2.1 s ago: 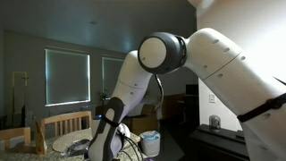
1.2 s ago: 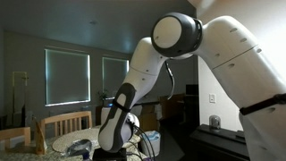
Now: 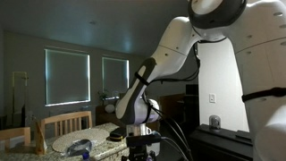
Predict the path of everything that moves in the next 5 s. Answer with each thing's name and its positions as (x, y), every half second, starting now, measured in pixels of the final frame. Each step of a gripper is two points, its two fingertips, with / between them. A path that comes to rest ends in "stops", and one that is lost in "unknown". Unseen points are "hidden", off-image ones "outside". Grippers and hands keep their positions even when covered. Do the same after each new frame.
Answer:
gripper: outside outside outside outside outside outside outside outside outside (131, 158)/outside (138, 146)/(125, 148)

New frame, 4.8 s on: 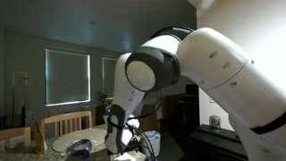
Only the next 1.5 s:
gripper: (136, 151)/(123, 154) (140, 143)/(127, 146) (156, 149)/(140, 155) (168, 156)/outside

